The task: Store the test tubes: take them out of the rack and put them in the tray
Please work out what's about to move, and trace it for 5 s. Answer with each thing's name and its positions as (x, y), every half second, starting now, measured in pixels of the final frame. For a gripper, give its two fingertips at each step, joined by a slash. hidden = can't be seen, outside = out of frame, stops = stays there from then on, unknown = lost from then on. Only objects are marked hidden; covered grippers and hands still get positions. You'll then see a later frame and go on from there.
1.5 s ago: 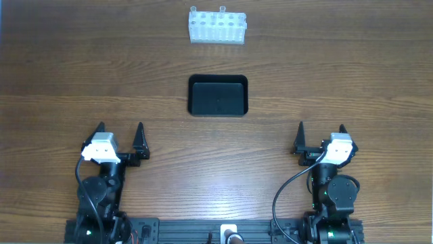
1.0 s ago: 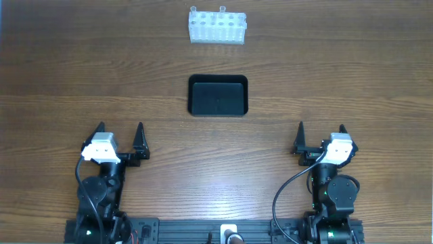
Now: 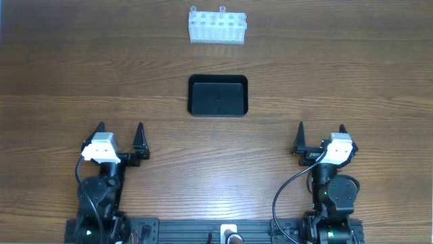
left gripper: (102, 123)/(141, 123) (120, 82)/(158, 82) (139, 41)/(175, 41) (157, 0)/(193, 0) (171, 2)/(203, 3) (180, 2)/(208, 2) (188, 4)/(202, 4) (191, 5)/(198, 5) stops

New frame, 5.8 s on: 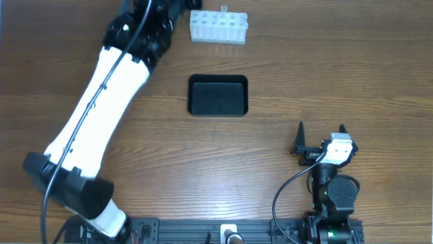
clear test tube: hidden (201, 64) (199, 88) (197, 95) stops
left gripper: outside (197, 58)/(204, 58) (196, 81)/(203, 82) (196, 77)/(206, 78) (200, 51)/(216, 53) (203, 24)/(223, 25) (204, 17)/(222, 18) (208, 16)/(220, 16) (211, 16)/(218, 16) stops

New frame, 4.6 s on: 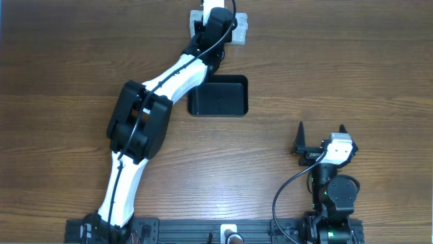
clear test tube: hidden hidden hidden hidden (208, 85) (207, 92) (206, 96) (205, 97) (204, 98) stops
left gripper: (212, 16)/(218, 16) (212, 16)/(218, 16) (210, 37)/(216, 37) (207, 58)/(213, 59) (205, 79)/(211, 81) (204, 84)/(211, 86) (186, 81)/(200, 82) (143, 65)/(173, 65) (107, 60)/(150, 60) (101, 105)/(141, 108) (106, 116)/(145, 118)

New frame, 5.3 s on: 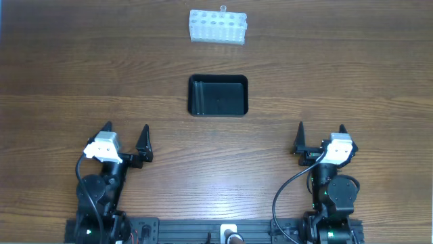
right gripper: (301, 121)/(342, 124) (302, 121)/(343, 124) (303, 121)/(344, 124) (304, 117)/(345, 120) (284, 81)/(327, 84) (229, 34)/(271, 34) (194, 15)/(234, 15) (197, 8)/(234, 7) (207, 7)/(235, 7) (216, 9)/(229, 9) (220, 9)/(226, 9)

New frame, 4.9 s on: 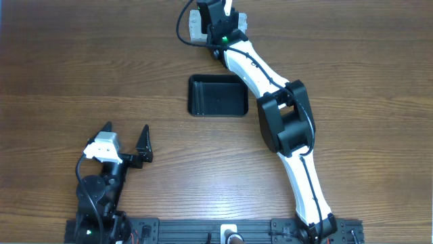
clear test tube: hidden hidden hidden hidden hidden (208, 82) (206, 87) (206, 96) stops
right gripper: (220, 9)/(226, 9) (220, 9)/(226, 9) (220, 9)/(226, 9) (215, 28)/(221, 28) (209, 53)/(216, 52) (206, 77)/(212, 76) (204, 83)/(210, 82) (202, 85)/(211, 84) (205, 67)/(221, 66) (224, 12)/(253, 12) (231, 12)/(257, 12)

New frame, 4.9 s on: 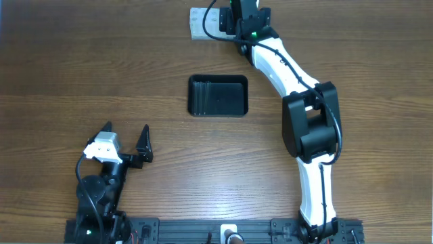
clear test tube: hidden hidden hidden hidden hidden hidden (218, 84) (216, 95) stops
right gripper: (229, 12)/(259, 12) (237, 13)/(250, 13) (239, 13)/(248, 13) (239, 18)/(245, 18) (231, 39)/(237, 39) (222, 60)/(229, 59) (215, 78)/(222, 78) (213, 88)/(220, 87) (212, 86)/(225, 85) (237, 95)/(258, 95) (268, 106)/(298, 109)

